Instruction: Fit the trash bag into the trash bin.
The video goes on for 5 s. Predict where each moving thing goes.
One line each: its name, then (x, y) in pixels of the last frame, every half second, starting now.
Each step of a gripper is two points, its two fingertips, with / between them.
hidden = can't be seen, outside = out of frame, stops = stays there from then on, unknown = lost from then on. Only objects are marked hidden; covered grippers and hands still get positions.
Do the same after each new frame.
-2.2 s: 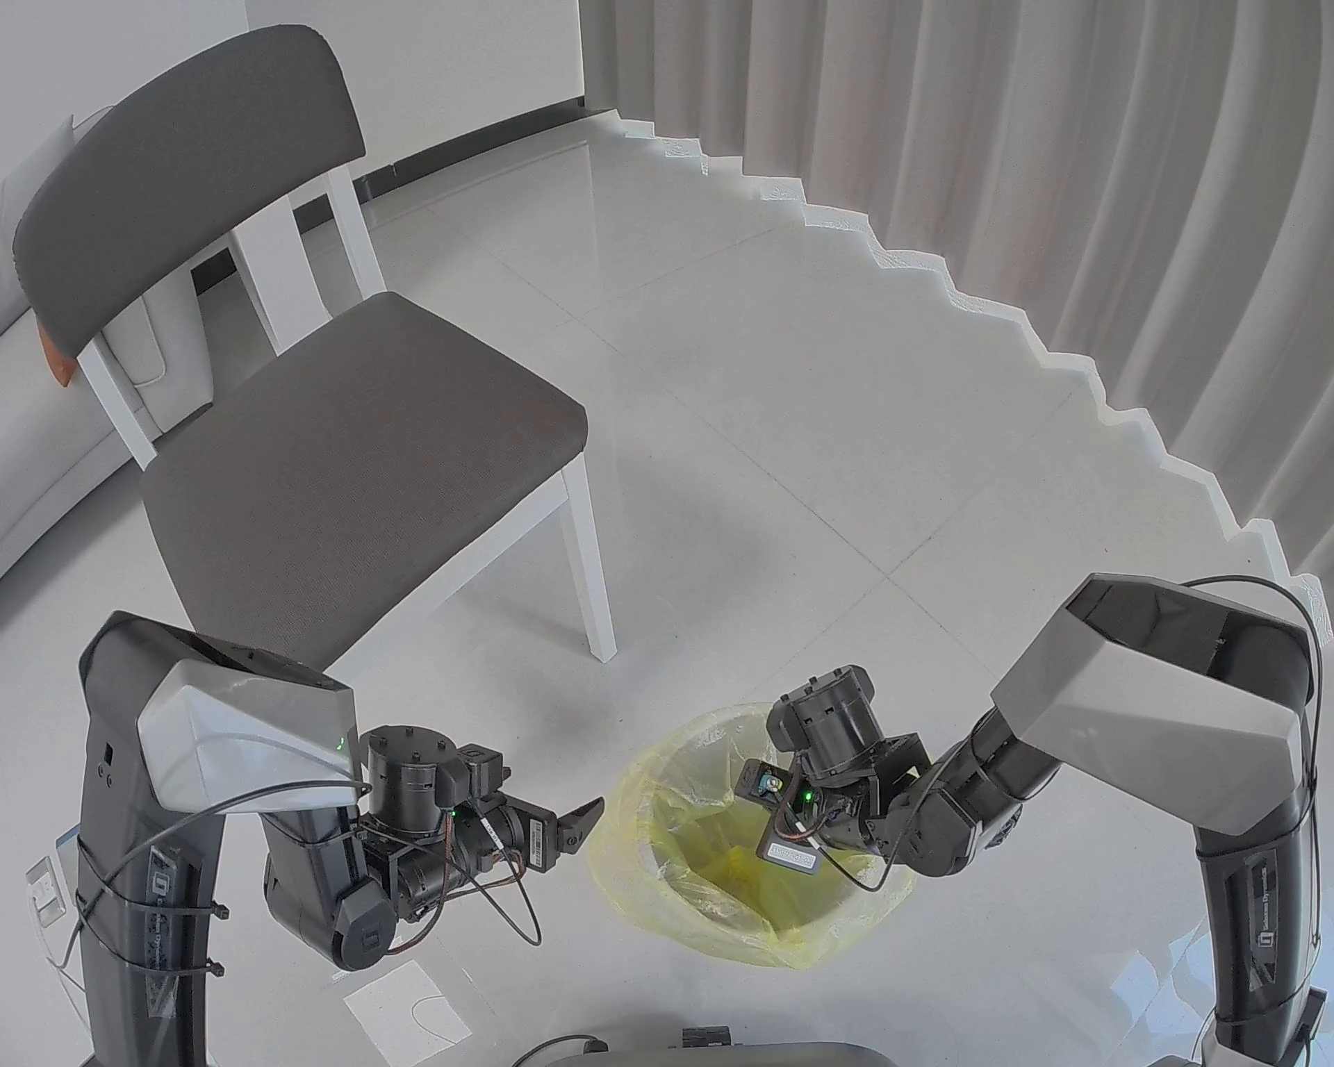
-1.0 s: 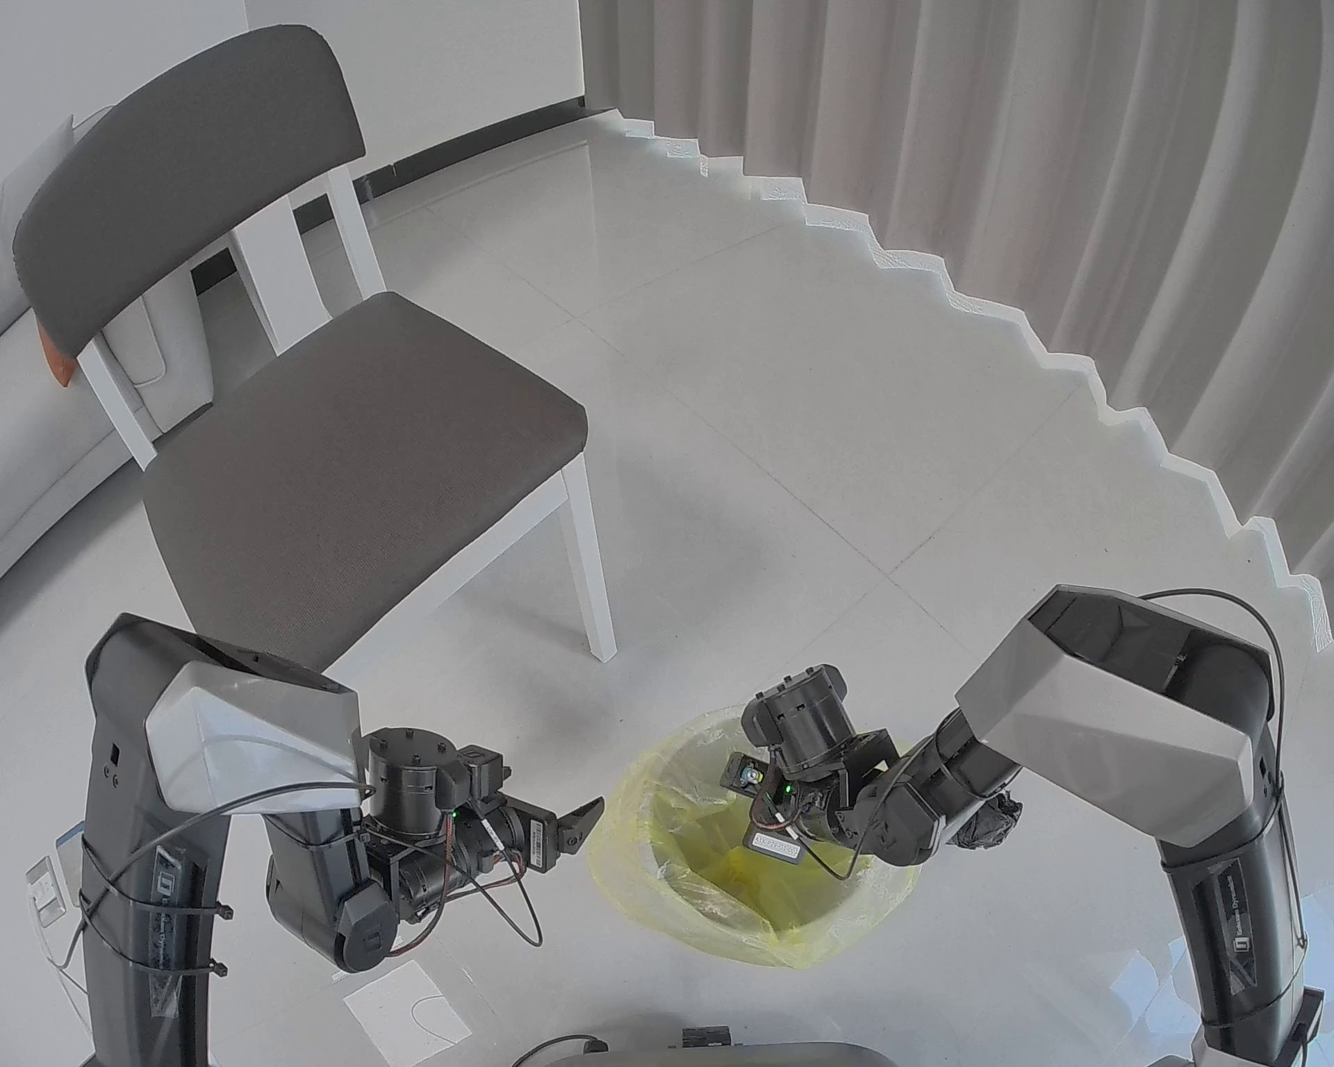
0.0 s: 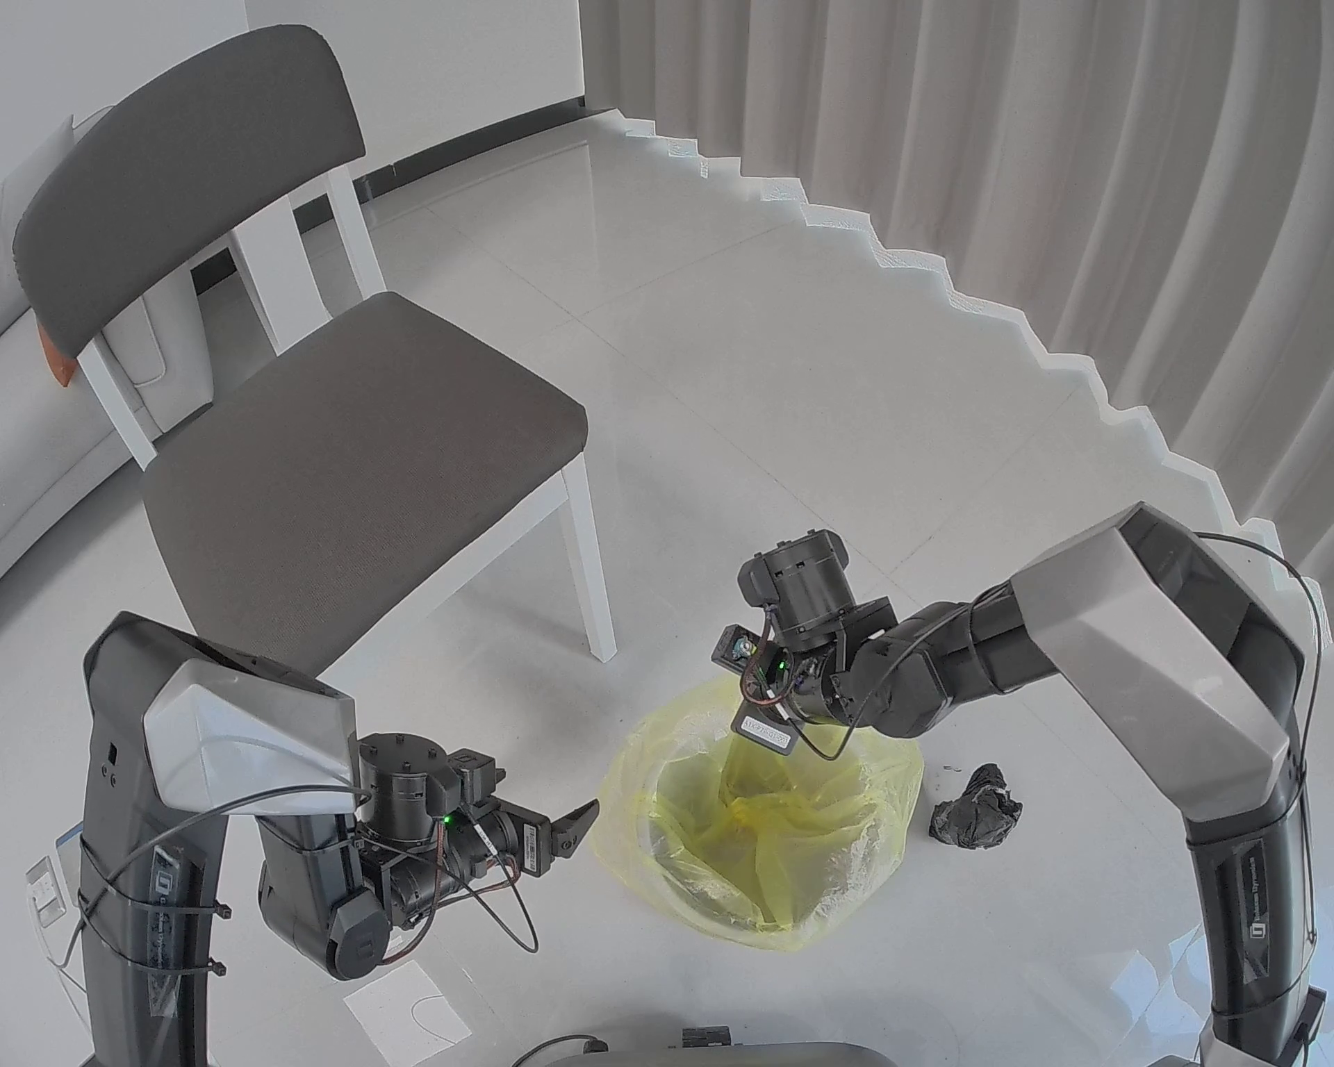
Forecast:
yellow trash bag: (761, 813) (755, 821) (755, 830) (755, 838) (755, 842) (753, 842) (747, 842) (742, 843) (741, 845) (749, 840) (753, 834)
robot's left gripper: (507, 778)/(595, 810) (504, 774)/(592, 806) (506, 771)/(594, 803) (517, 768)/(605, 798) (528, 782)/(615, 815) (525, 787)/(611, 821) (515, 790)/(600, 822) (517, 791)/(602, 822) (531, 814)/(613, 844) (570, 786)/(649, 820) (533, 757)/(611, 788)
robot's right gripper: (755, 681)/(757, 676) (753, 690)/(755, 685) (738, 713)/(788, 626) (860, 693)/(918, 613) (946, 715)/(1010, 654) (911, 778)/(973, 726) (871, 794)/(929, 744) (853, 776)/(908, 729) (929, 750)/(983, 705) (1018, 692)/(1073, 652) (1025, 728)/(1078, 689)

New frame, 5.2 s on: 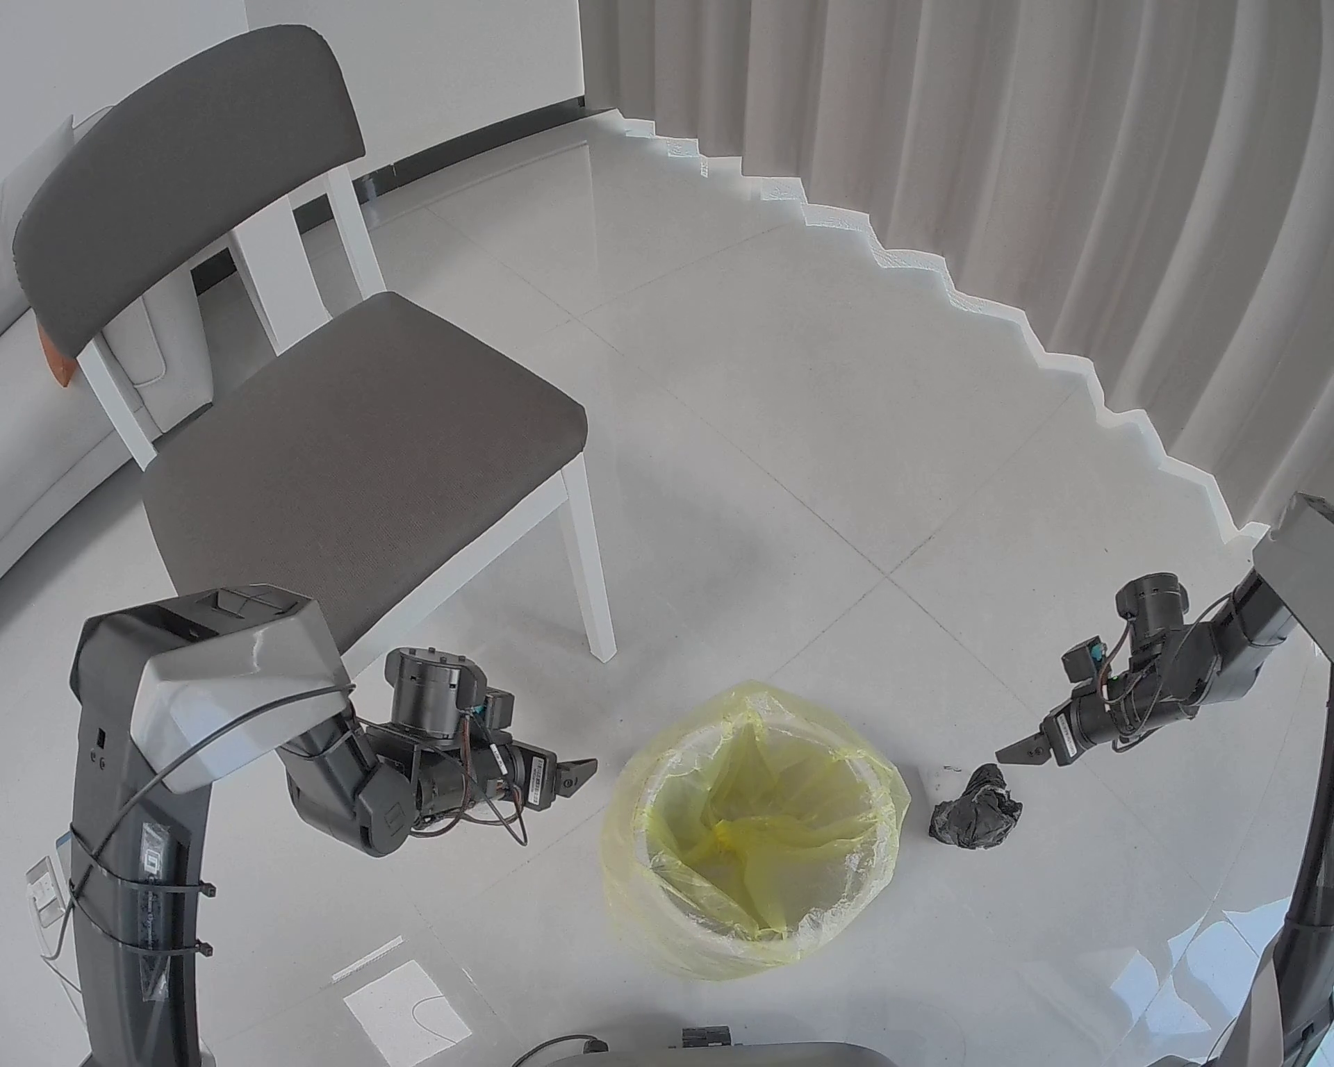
yellow trash bag: (755, 832) (755, 832) (753, 804) (753, 794) (753, 794) (748, 754) stops
white trash bin: (761, 838) (761, 838) (759, 809) (759, 798) (759, 798) (755, 752) stops
crumpled black and white trash bundle: (973, 807) (973, 807) (969, 784) (969, 775) (969, 775) (963, 744) (961, 742) (974, 702) (897, 649) (823, 634) (789, 676)
robot's left gripper: (512, 742)/(592, 769) (500, 716)/(581, 743) (500, 690)/(583, 718) (502, 701)/(585, 730) (512, 711)/(594, 741) (512, 701)/(593, 725) (512, 707)/(592, 732) (507, 709)/(589, 728) (487, 734)/(570, 757) (475, 689)/(559, 708) (479, 646)/(563, 667)
robot's right gripper: (1002, 754)/(1055, 716) (964, 781)/(1017, 743) (963, 789)/(1015, 752) (948, 748)/(1003, 716) (926, 724)/(982, 695) (927, 744)/(982, 714) (949, 735)/(964, 727) (979, 682)/(982, 681) (934, 566)/(938, 563) (837, 585)/(842, 582) (796, 639)/(801, 636)

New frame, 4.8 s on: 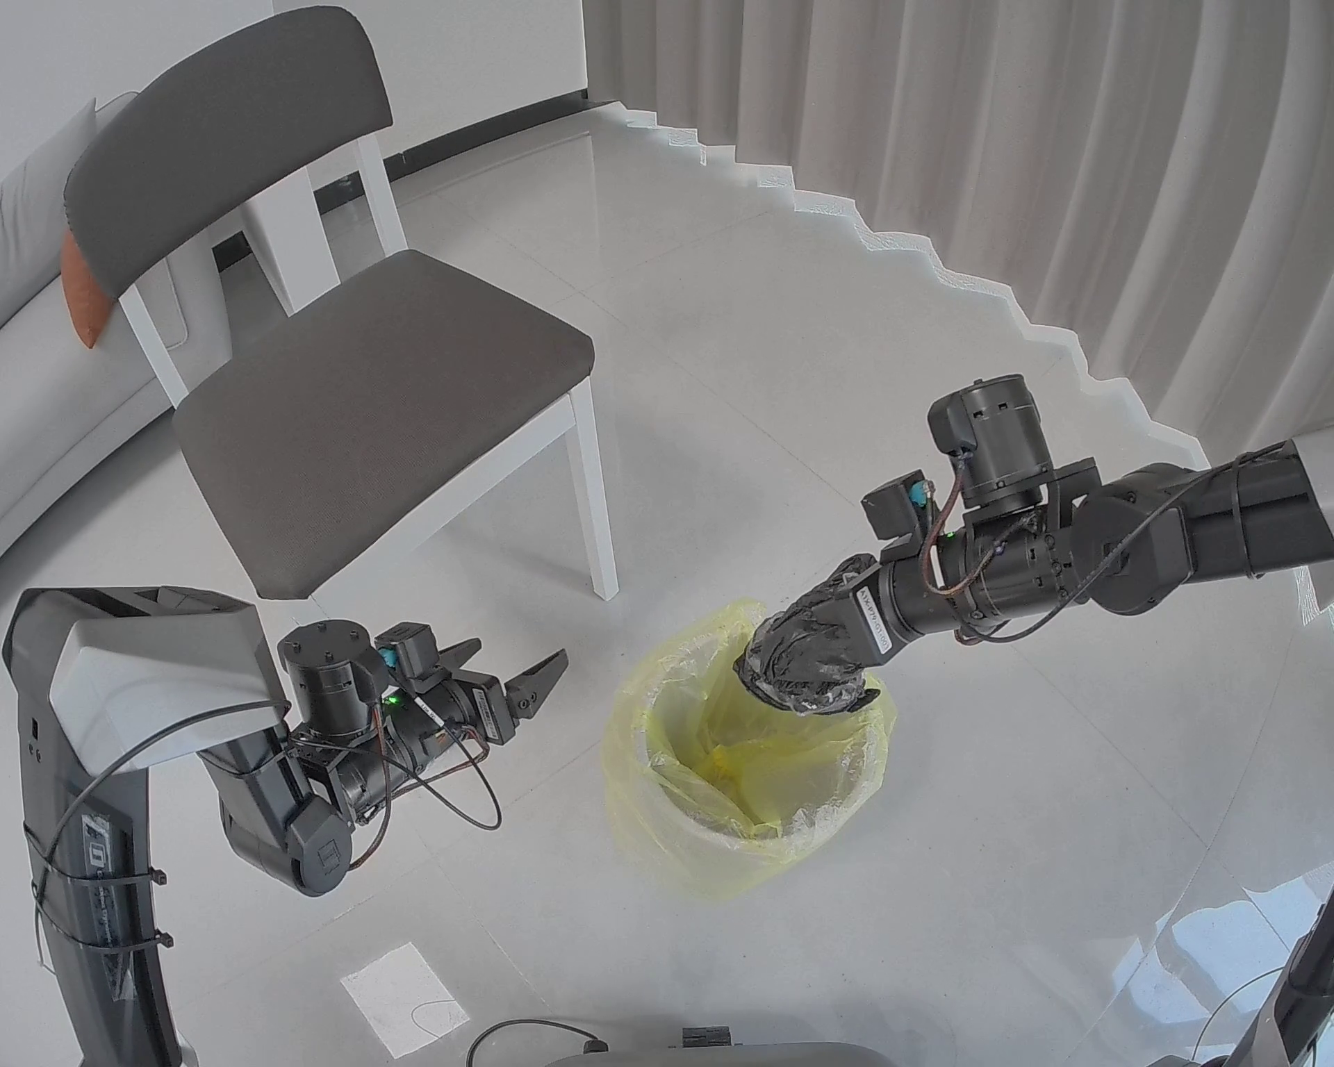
yellow trash bag: (748, 748) (748, 748) (748, 748) (748, 748) (748, 748) (750, 746) (750, 748) (754, 790) (757, 832) stops
white trash bin: (755, 746) (755, 746) (755, 746) (755, 746) (755, 746) (755, 746) (755, 746) (758, 789) (761, 832) stops
crumpled black and white trash bundle: (805, 659) (765, 702) (753, 731) (759, 732) (765, 734) (757, 754) (755, 761) (756, 802) (757, 844) stops
robot's left gripper: (482, 649)/(565, 664) (462, 674)/(548, 695) (447, 674)/(535, 696) (446, 677)/(533, 699) (444, 683)/(531, 704) (445, 680)/(532, 700) (439, 666)/(525, 682) (453, 659)/(541, 676) (456, 664)/(545, 680) (453, 678)/(541, 694) (447, 681)/(535, 697)
robot's right gripper: (816, 613)/(821, 610) (772, 661)/(776, 658) (755, 697)/(759, 694) (769, 704)/(773, 701) (767, 700)/(771, 697) (741, 724)/(807, 681) (776, 684)/(851, 636) (888, 690)/(963, 643) (923, 756)/(992, 717) (874, 787)/(938, 748) (901, 776)/(906, 773)

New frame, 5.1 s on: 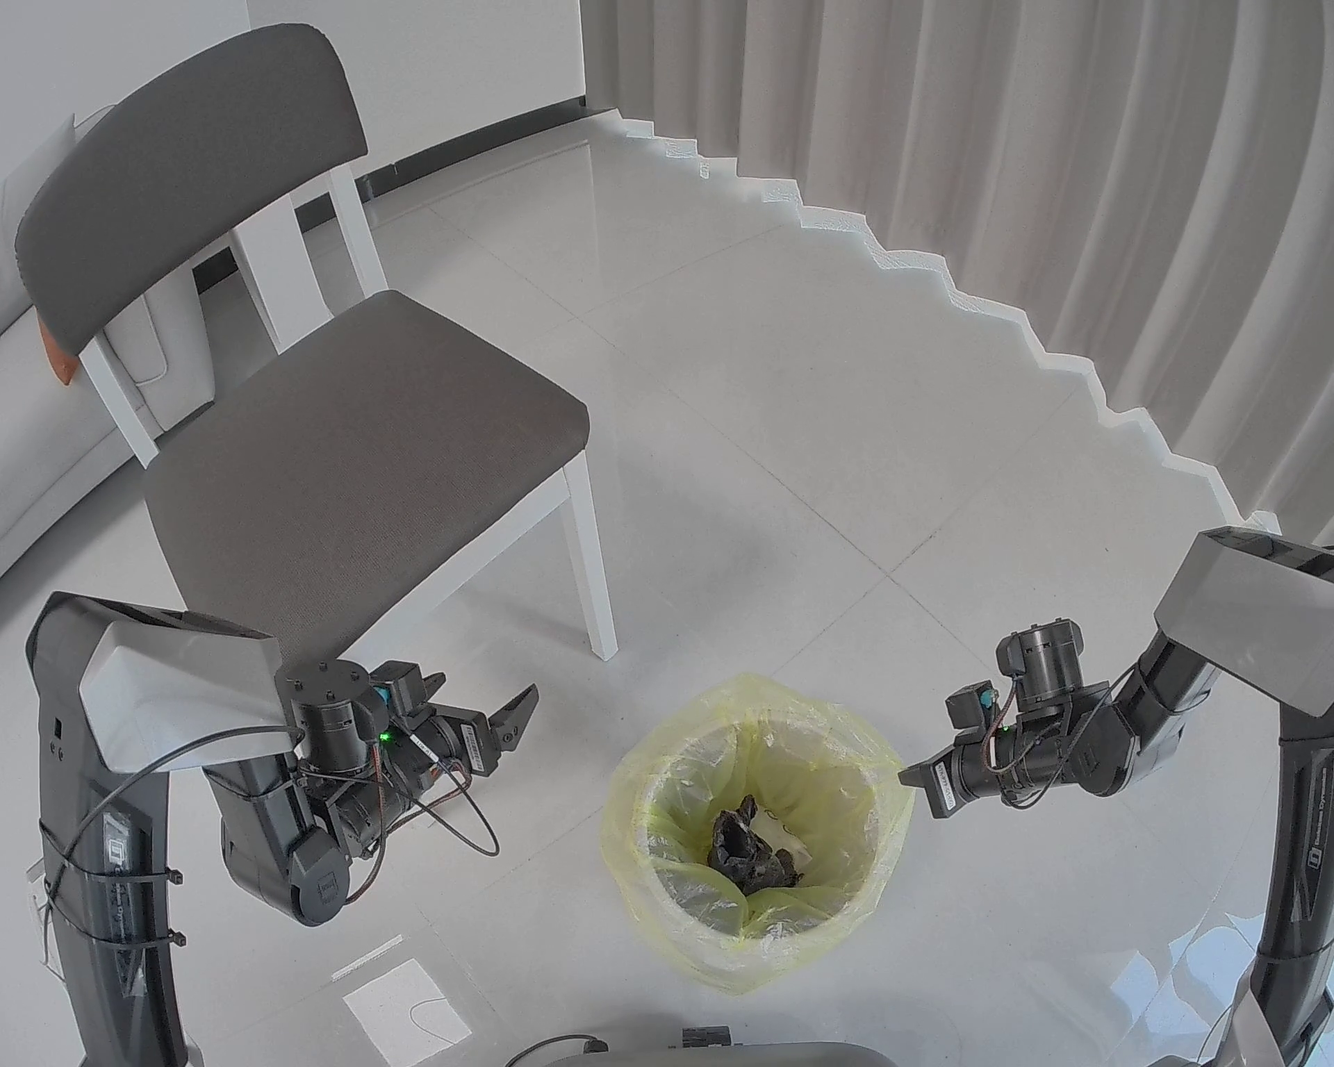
robot's left gripper: (447, 682)/(535, 697) (445, 682)/(533, 697) (442, 674)/(529, 688) (441, 671)/(528, 685) (425, 646)/(516, 661) (351, 612)/(449, 631) (246, 630)/(345, 663) (124, 769)/(213, 839) (44, 875)/(134, 912) (63, 895)/(155, 938) (61, 893)/(154, 937)
robot's right gripper: (902, 775)/(905, 773) (891, 786)/(894, 784) (876, 770)/(879, 769) (909, 772)/(912, 770) (989, 720)/(1034, 694) (1137, 637)/(1204, 583) (1304, 760)/outside (1272, 886)/outside (1267, 886)/outside (1267, 888)/outside (1300, 852)/outside

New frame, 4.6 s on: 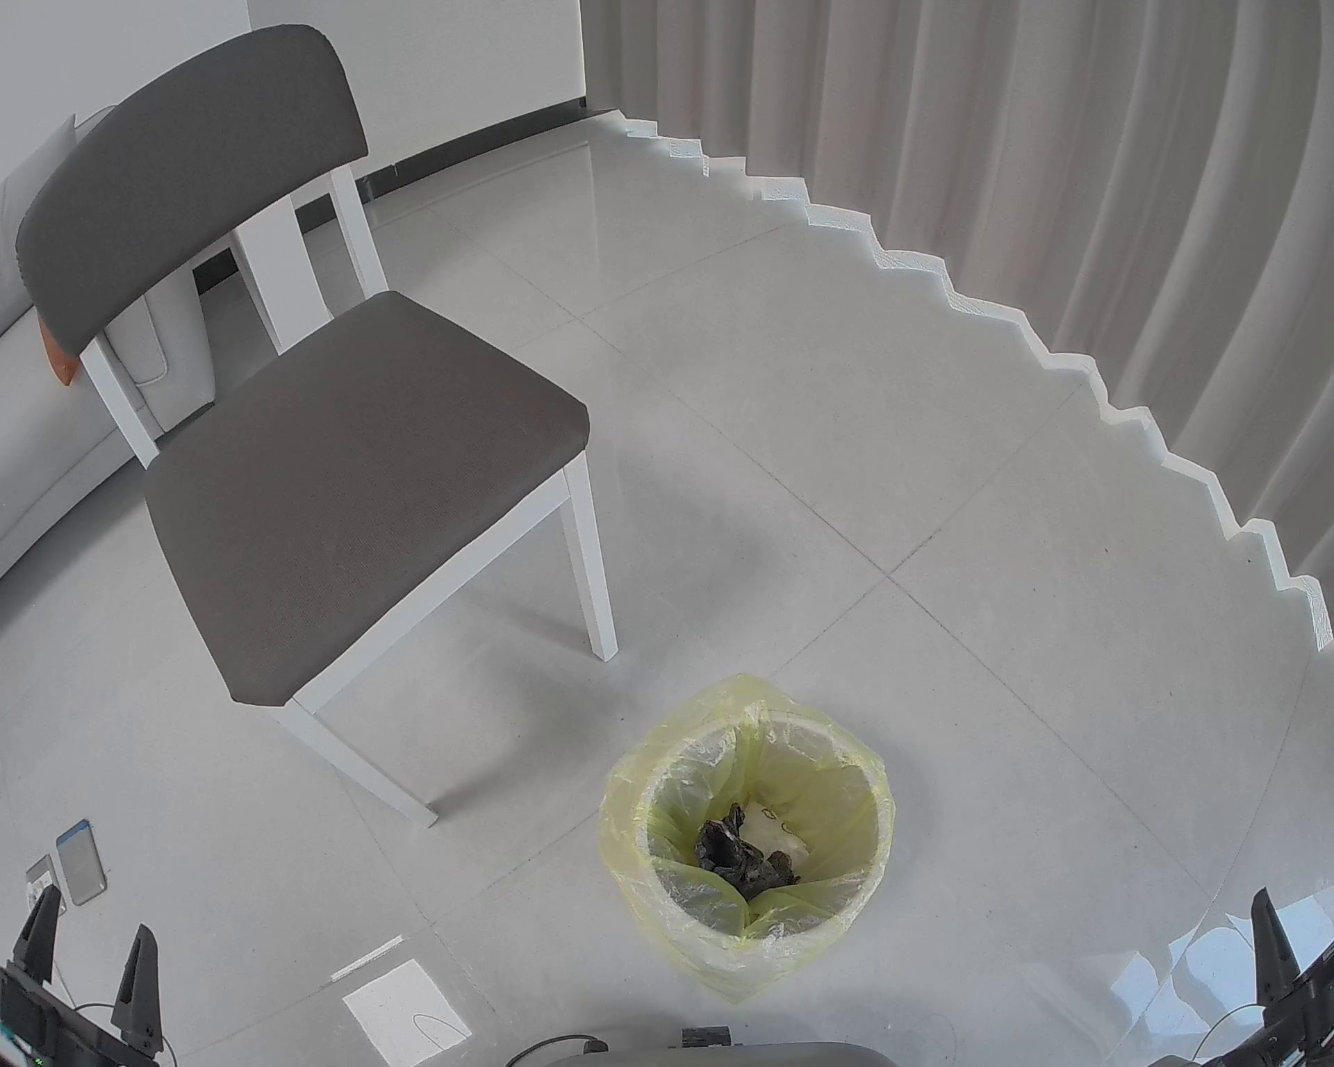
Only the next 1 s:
robot's right gripper: (1266, 888)/outside (1294, 858)/outside (1268, 883)/(1333, 845)

